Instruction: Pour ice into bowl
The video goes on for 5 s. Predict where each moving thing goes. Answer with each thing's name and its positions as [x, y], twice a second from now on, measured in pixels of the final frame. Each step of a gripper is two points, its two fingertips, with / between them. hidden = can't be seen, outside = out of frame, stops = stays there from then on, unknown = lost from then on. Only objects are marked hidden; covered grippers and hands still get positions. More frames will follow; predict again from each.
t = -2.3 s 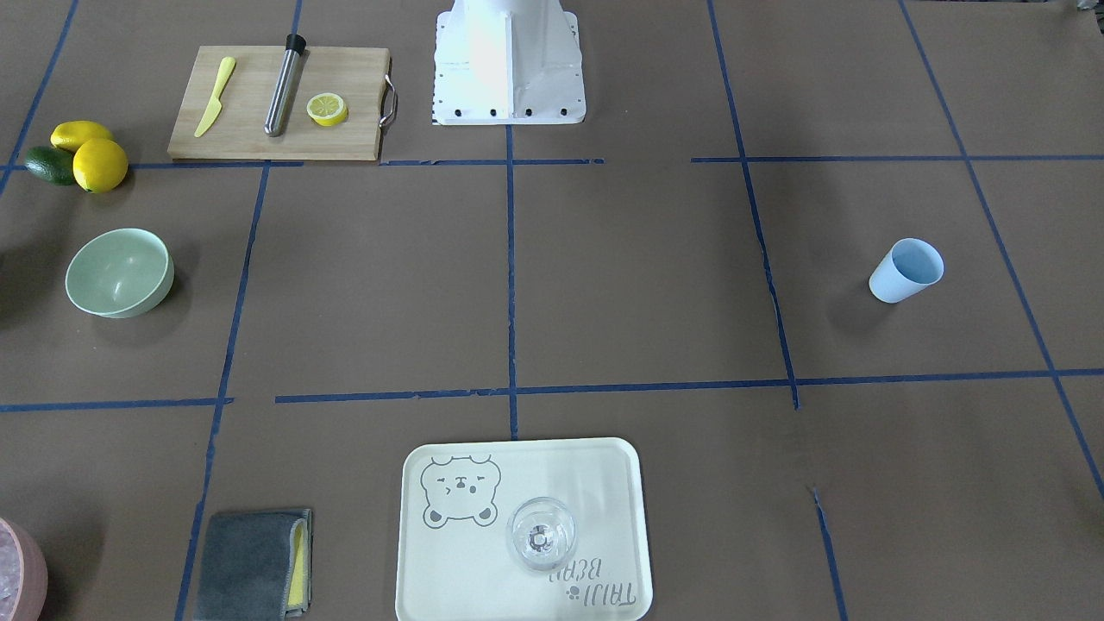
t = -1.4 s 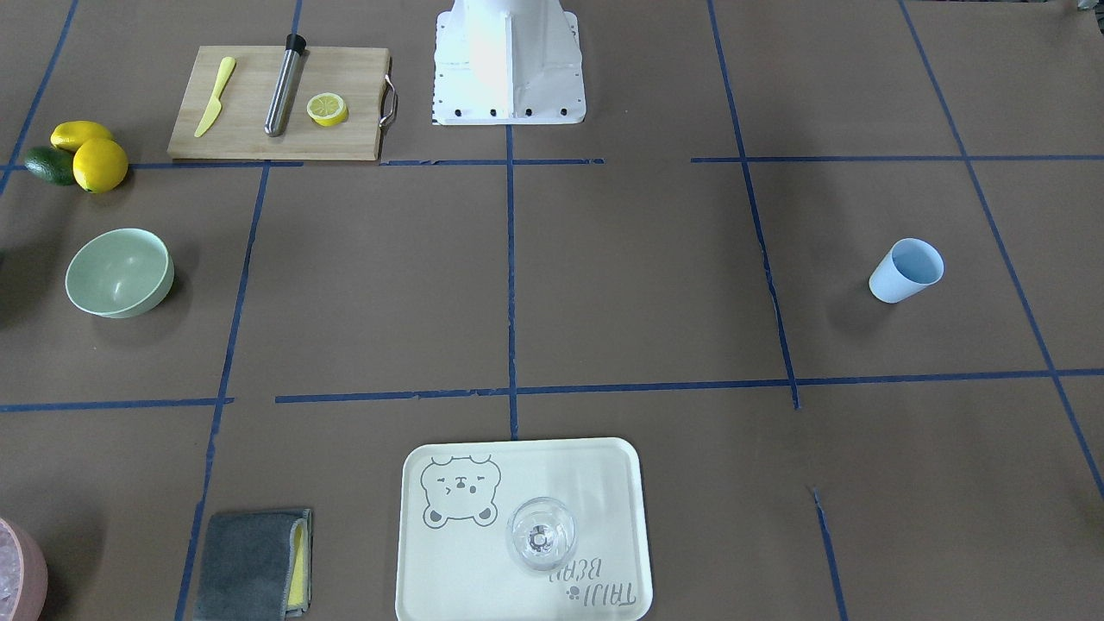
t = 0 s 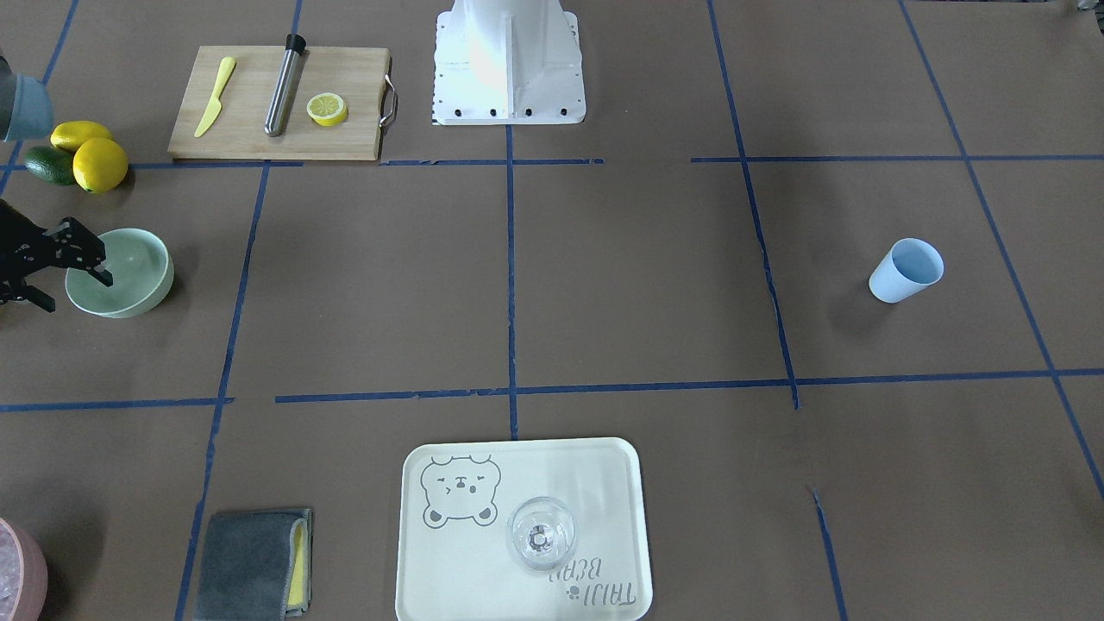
green bowl: [119, 273] [124, 275] [139, 275] [210, 275] [392, 279] [574, 282] [622, 283] [635, 283] stops
robot's right gripper: [123, 295]/[73, 318] [113, 303]/[86, 316] [118, 306]/[115, 307] [272, 295]/[270, 296] [435, 285]/[432, 285] [563, 294]/[560, 294] [597, 289]/[592, 289] [612, 290]/[571, 293] [492, 322]/[423, 339] [212, 370]/[128, 400] outside

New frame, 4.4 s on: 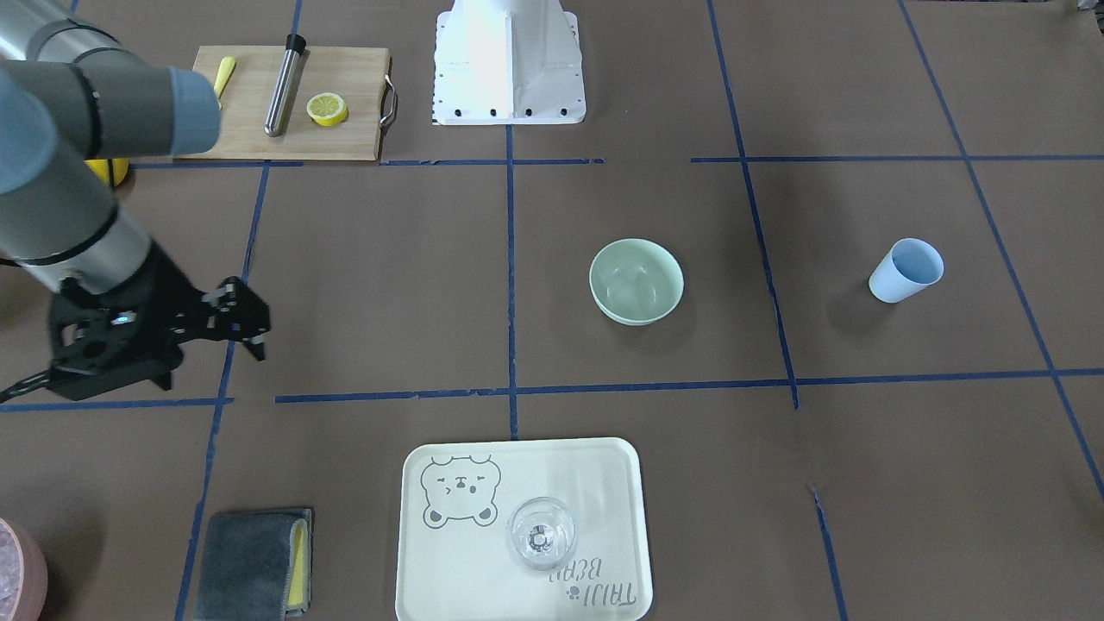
robot's left gripper: outside outside outside/[1059, 251] [1030, 263]/[960, 250] [978, 237]/[916, 232] [944, 231]/[887, 230] [934, 238]/[877, 238] [921, 254]/[865, 255] [945, 264]/[888, 268] [946, 278]/[890, 284] [937, 295]/[882, 301]
robot's right gripper: [283, 360]/[203, 387] [0, 354]/outside outside outside outside outside outside outside stops

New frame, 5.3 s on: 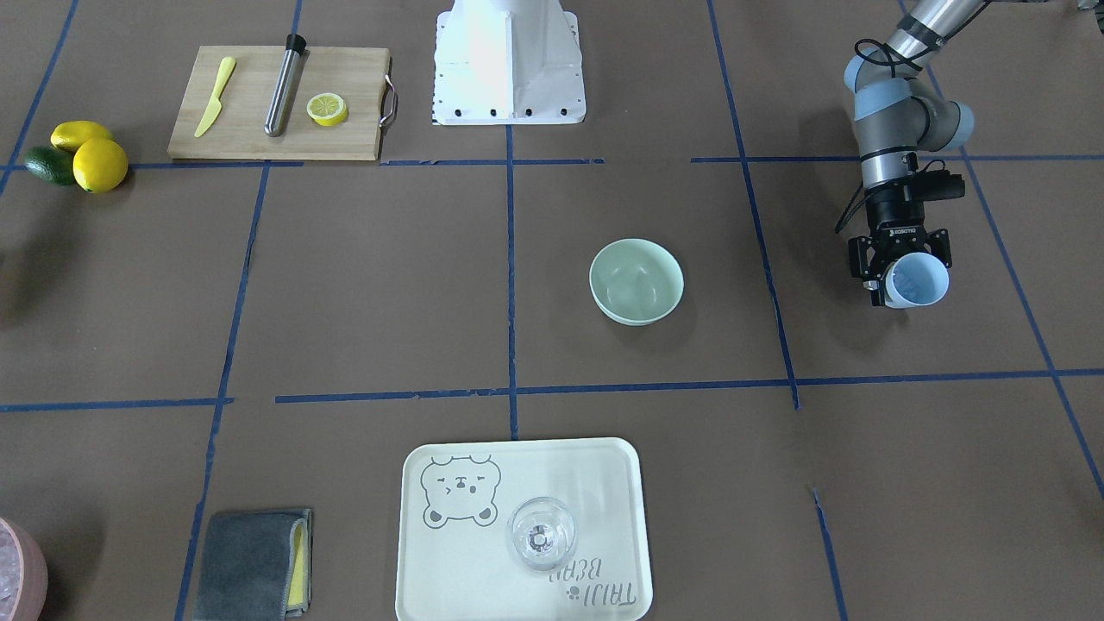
light blue cup: [913, 281] [907, 276] [898, 271] [854, 273] [809, 274] [766, 276] [742, 270] [719, 265] [697, 258] [685, 255] [682, 255]
robot's left gripper: [932, 300]/[881, 305] [918, 300]/[876, 301] [899, 289]/[848, 285] [832, 291]/[780, 282] [806, 304]/[755, 298] [793, 307]/[749, 307] [751, 297]/[719, 299] [722, 289]/[703, 295] [699, 279]/[694, 289] [684, 277]/[690, 288] [683, 277]/[691, 289]

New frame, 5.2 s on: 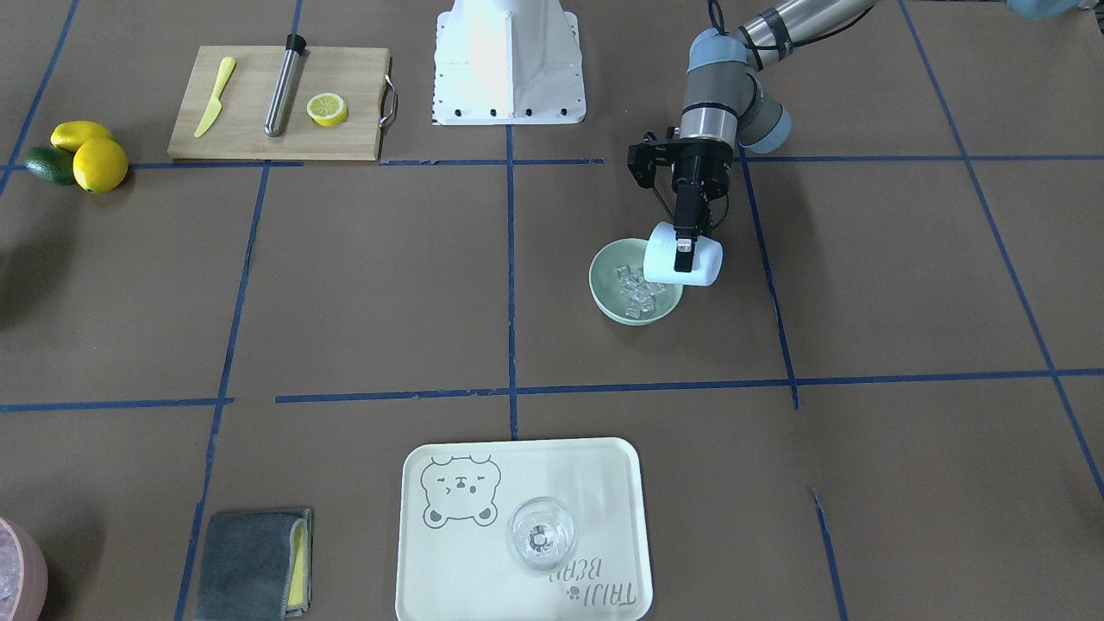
light blue cup: [681, 255] [678, 242] [674, 229] [671, 216] [690, 216] [709, 216] [782, 230] [871, 253] [916, 267] [961, 281] [947, 279]
robot's left gripper: [683, 277]/[691, 289] [682, 276]/[690, 288] [687, 262]/[678, 276] [694, 248]/[655, 252] [678, 237]/[629, 224] [693, 244]/[646, 227] [793, 268]/[743, 258] [907, 291]/[860, 283] [959, 304]/[913, 303] [977, 308]/[934, 310] [962, 307]/[921, 309]

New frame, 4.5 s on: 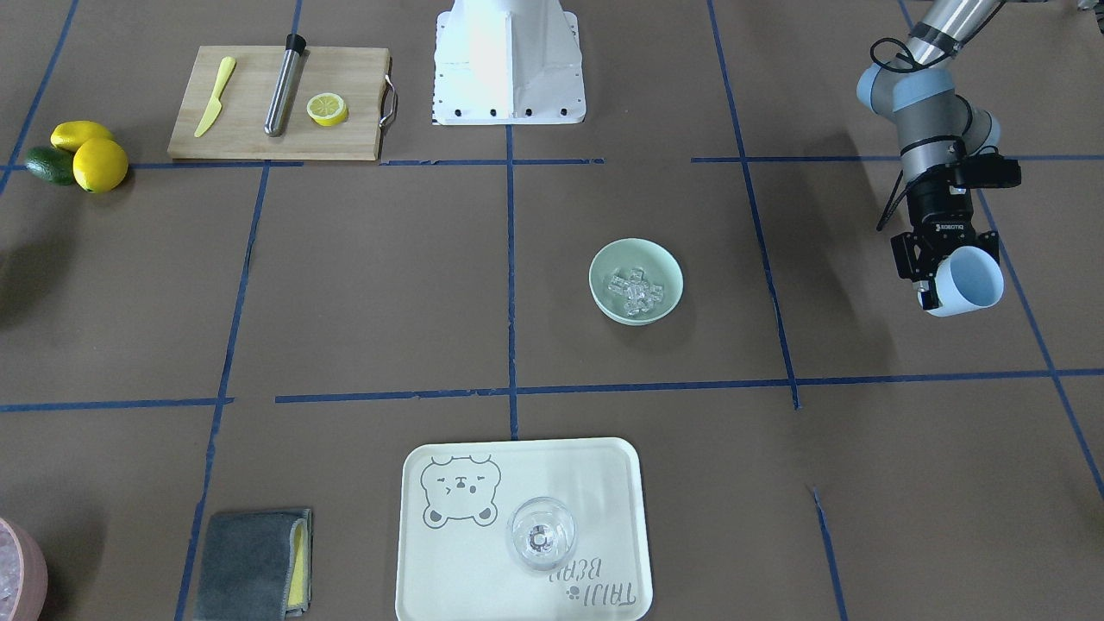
light blue cup: [963, 281] [946, 279] [930, 277] [908, 274] [902, 273] stops
robot's left gripper: [977, 308]/[934, 310] [961, 307]/[920, 309] [932, 299]/[892, 301] [924, 296]/[879, 296] [929, 290]/[875, 291] [943, 271]/[885, 269] [947, 259]/[884, 254] [1033, 270]/[953, 264] outside outside outside

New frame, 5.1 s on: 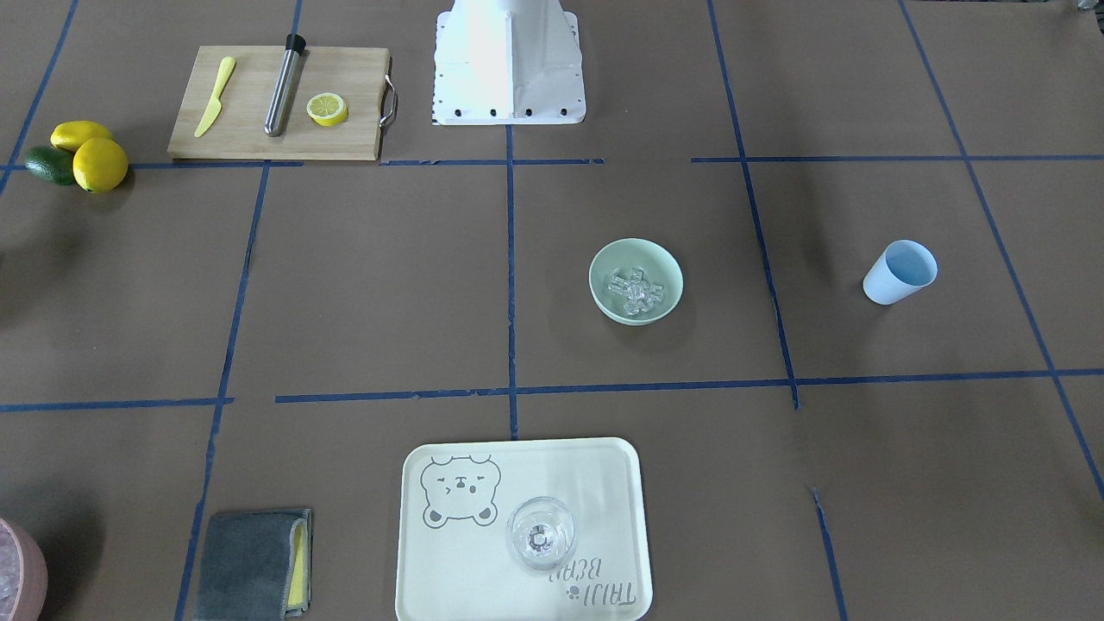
green bowl: [635, 281] [635, 281] [635, 281] [635, 281] [635, 281] [621, 282] [582, 286] [542, 289] [463, 289] [305, 283] [147, 277]
ice cubes: [635, 291] [635, 291] [635, 291] [635, 291] [635, 291] [622, 292] [584, 295] [546, 298] [470, 297] [315, 289] [161, 281]
robot's right gripper: outside [189, 266]/[117, 299] [434, 255]/[369, 277] [576, 276]/[519, 286] [624, 293]/[573, 299] [610, 290]/[591, 292] [603, 290]/[601, 290] [533, 306]/[530, 306] [329, 310]/[325, 311] [143, 303]/[140, 305] [101, 305]/[98, 307]

